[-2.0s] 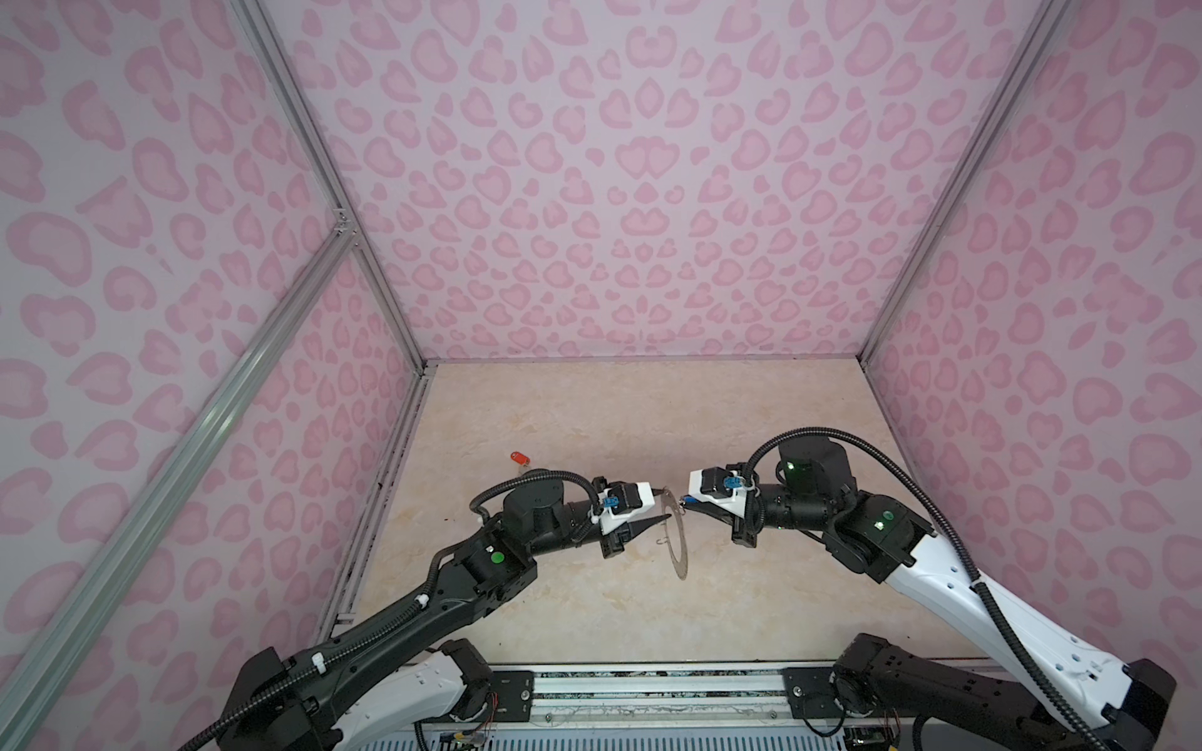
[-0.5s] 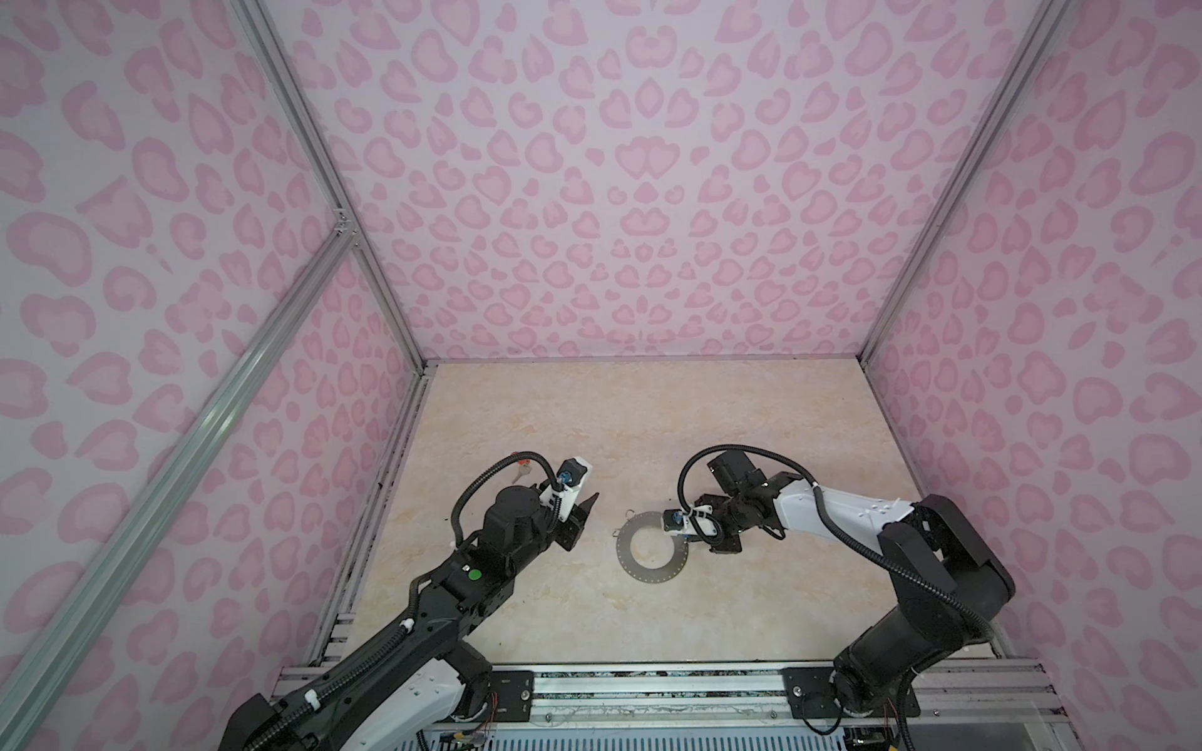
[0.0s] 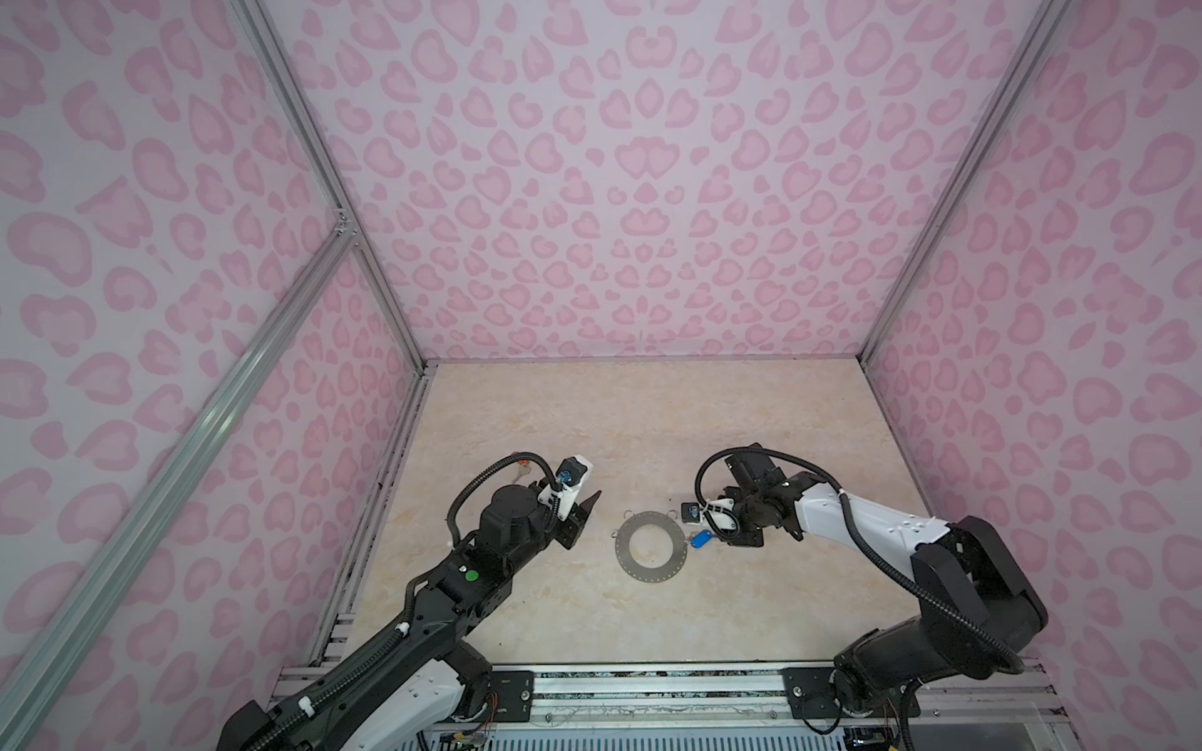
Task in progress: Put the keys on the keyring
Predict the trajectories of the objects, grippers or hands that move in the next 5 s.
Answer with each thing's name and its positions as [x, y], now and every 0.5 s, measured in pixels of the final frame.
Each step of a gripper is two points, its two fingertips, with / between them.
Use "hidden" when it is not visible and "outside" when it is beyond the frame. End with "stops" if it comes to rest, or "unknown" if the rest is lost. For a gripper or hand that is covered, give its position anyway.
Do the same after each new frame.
large metal keyring: [652, 546] [652, 546] [652, 546] [652, 546] [652, 546] [652, 546] [627, 531] stops
blue-tagged key: [701, 539] [701, 539] [701, 539] [701, 539] [701, 539] [701, 539] [653, 537] [650, 544] [613, 536] stops
robot's left gripper: [578, 476]/[598, 492] [562, 470]/[589, 484] [544, 465]/[572, 471] [526, 469]/[552, 470] [529, 471]/[554, 473] [532, 471]/[555, 475] [559, 475]/[576, 489] [593, 499]/[599, 512] [611, 503]/[615, 513] [618, 498]/[621, 505] [622, 496]/[622, 497]
robot's right gripper: [719, 537]/[718, 517] [692, 516]/[697, 498] [629, 530]/[629, 516] [625, 531]/[622, 520] [622, 537]/[620, 530] [621, 531]/[621, 531] [638, 510]/[638, 509] [632, 499]/[632, 499] stops

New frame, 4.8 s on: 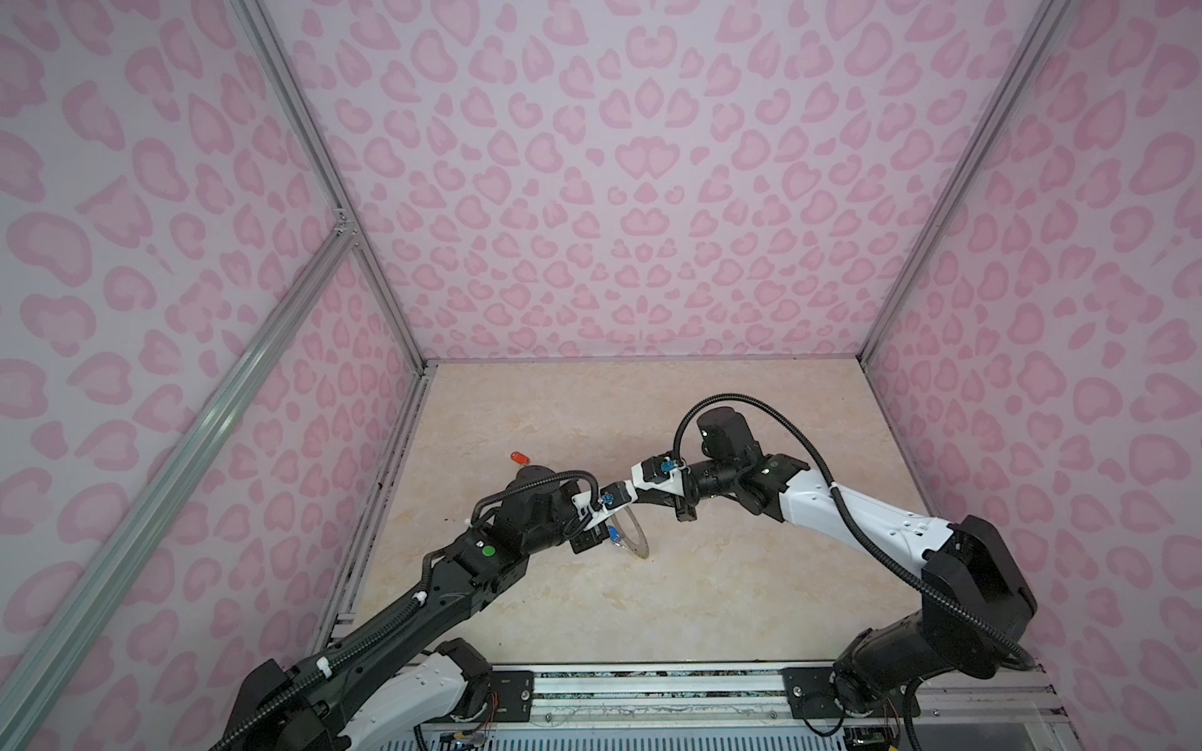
large metal keyring: [631, 526] [631, 526] [635, 528] [639, 529] [639, 528] [639, 526] [648, 520] [648, 527] [649, 526] [651, 519] [653, 513]
blue-tagged key: [614, 535] [620, 533] [624, 540] [627, 546] [627, 543] [625, 533] [637, 537] [639, 545] [643, 546] [647, 541] [652, 537]
robot's left gripper: [621, 499]/[622, 500] [626, 493]/[627, 494] [633, 498]/[633, 499] [632, 496]/[632, 497] [632, 496]/[632, 497] [632, 496]/[632, 498] [624, 485]/[630, 502] [637, 490]/[641, 503] [644, 496]/[644, 497] [647, 492]/[647, 493] [652, 481]/[653, 482]
robot's right gripper: [627, 500]/[627, 500] [643, 501]/[643, 490] [639, 489]/[640, 480] [645, 499]/[645, 487] [640, 501]/[639, 491] [636, 496]/[636, 495] [646, 491]/[646, 490] [649, 499]/[649, 499] [648, 500]/[648, 499] [669, 496]/[670, 483] [659, 493]/[660, 481]

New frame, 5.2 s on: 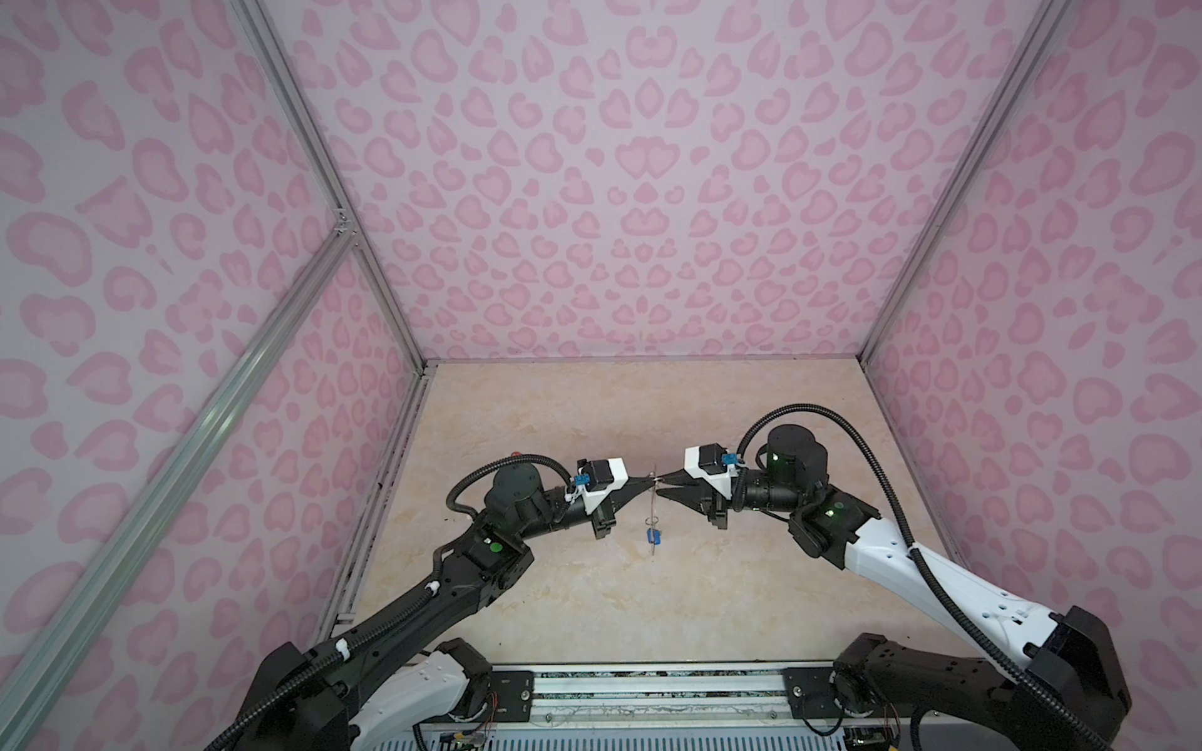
blue-tagged key: [654, 535] [655, 535] [657, 535] [659, 535] [663, 534] [667, 532] [660, 532] [645, 533] [636, 527] [632, 517] [678, 524]

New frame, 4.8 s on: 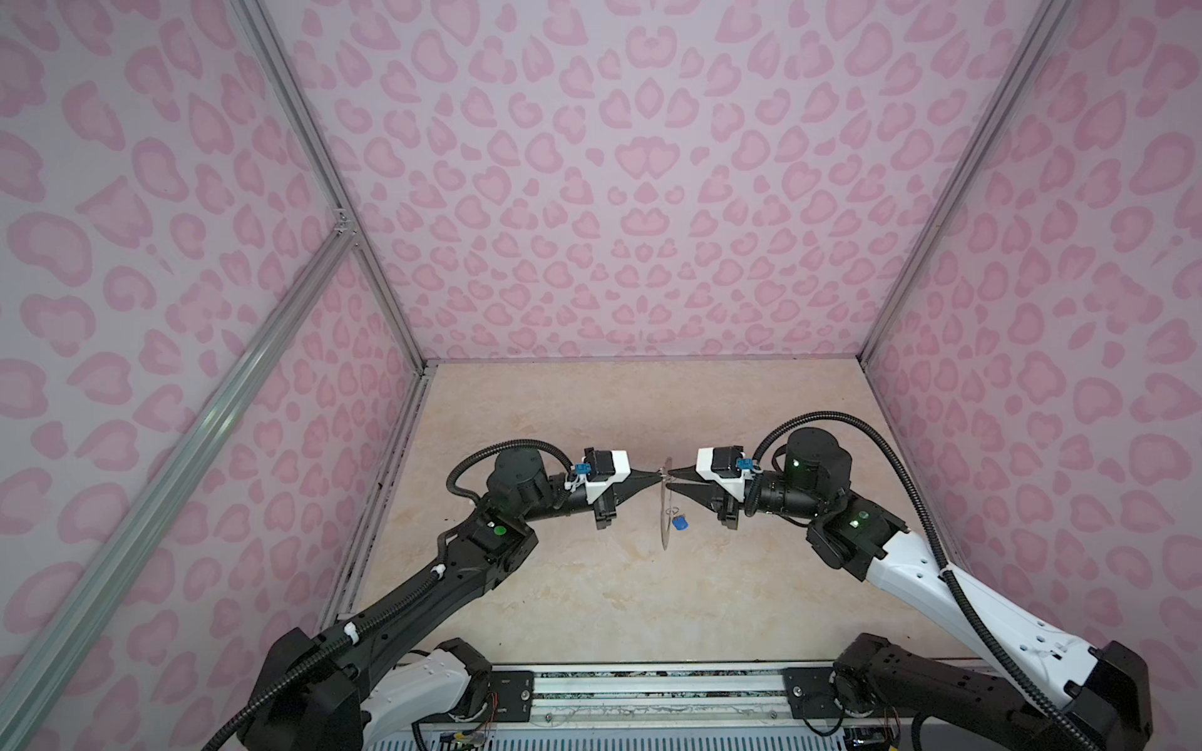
blue-tagged key: [678, 522] [678, 527] [677, 534] [673, 544] hidden hidden [661, 544] stops
robot's left gripper: [661, 478]/[661, 479] [662, 479]/[662, 480] [637, 462]/[647, 489] [637, 483]/[644, 506] [642, 487]/[646, 504] [591, 438]/[607, 456] [521, 461]/[541, 458] [523, 461]/[538, 460] [523, 459]/[533, 458] stops
robot's right gripper: [666, 485]/[668, 474] [663, 482]/[664, 481] [666, 498]/[666, 497] [662, 500]/[662, 499] [662, 495]/[662, 494] [664, 492]/[664, 492] [663, 499]/[663, 498] [662, 498]/[662, 497] stops

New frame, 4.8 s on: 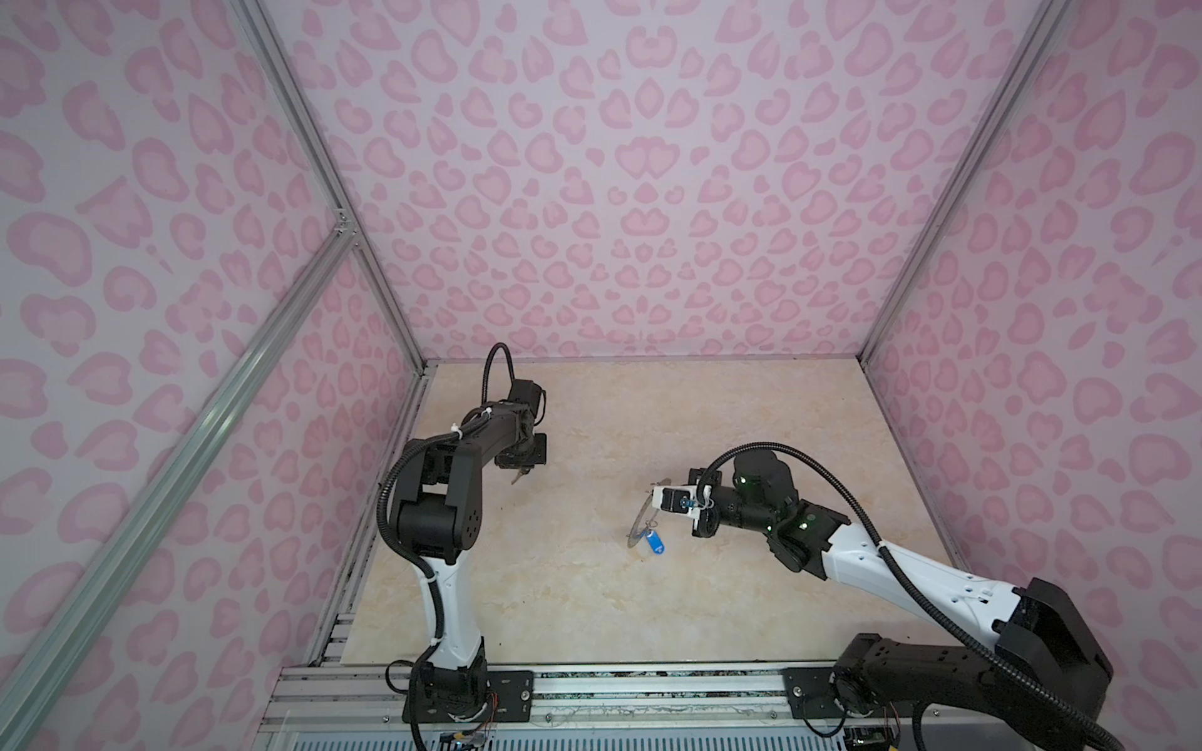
red-tagged key: [520, 466] [553, 470] [583, 475] [602, 484] [599, 483] hidden [558, 522] stops
robot's left gripper: [524, 462]/[527, 462] [527, 458]/[527, 458] [579, 460]/[580, 460] [608, 481]/[609, 482] [592, 475]/[593, 475] [553, 511]/[553, 512] [565, 509]/[565, 510] [572, 503]/[580, 511] [572, 497]/[581, 506] [570, 487]/[583, 498] [565, 497]/[573, 503]

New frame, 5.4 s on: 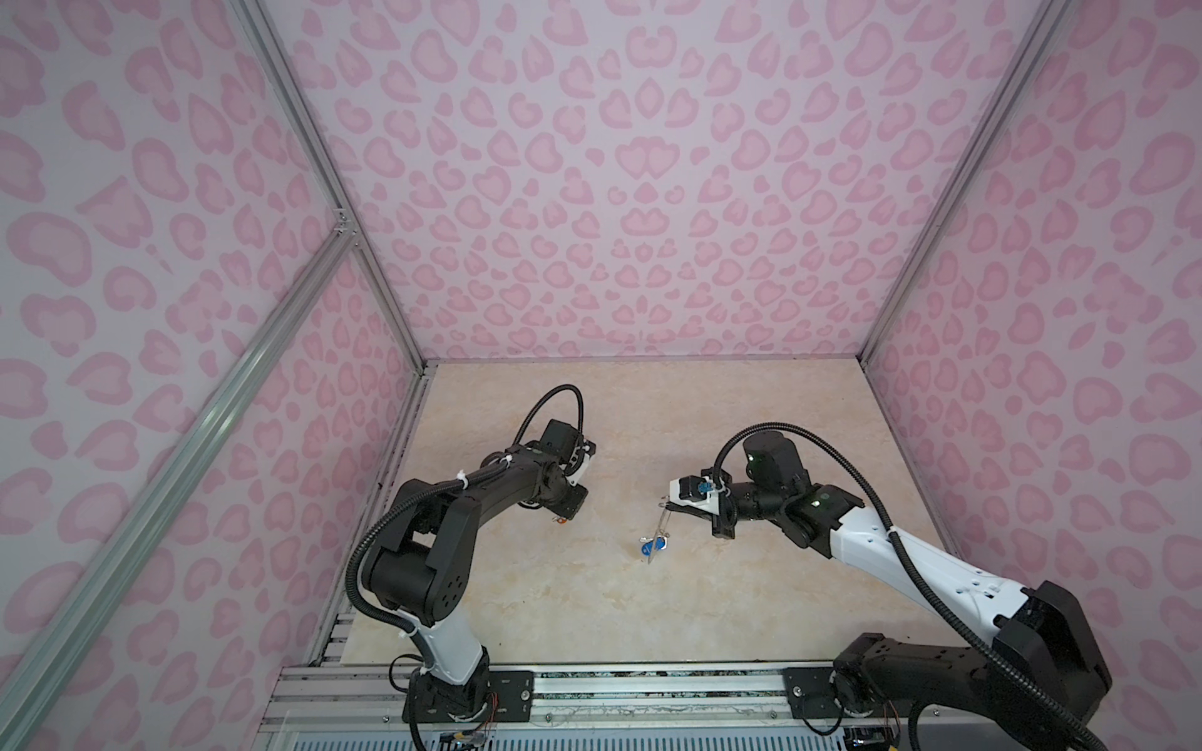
large metal keyring: [659, 524] [661, 526] [655, 532] [648, 539] [641, 543] [636, 543] [634, 541] [631, 541] [637, 540] stops
blue-tagged key: [654, 544] [654, 544] [647, 550] [641, 555] [632, 560] [629, 559] [624, 554] [621, 557] [625, 559] [631, 552] [633, 552]
red-tagged key: [562, 518] [562, 518] [577, 515] [592, 512] [602, 513] [608, 515] [612, 514] [619, 522] stops
robot's left gripper: [566, 502]/[572, 505] [570, 499]/[573, 501] [574, 494]/[575, 494] [593, 493]/[593, 493] [605, 507]/[605, 508] [603, 507]/[604, 508] [611, 508]/[611, 509] [619, 512]/[619, 513] stops
robot's right gripper: [668, 507]/[668, 506] [668, 508]/[668, 507] [668, 509]/[668, 508] [659, 515]/[659, 514] [647, 523]/[647, 522] [640, 517]/[640, 517] stops

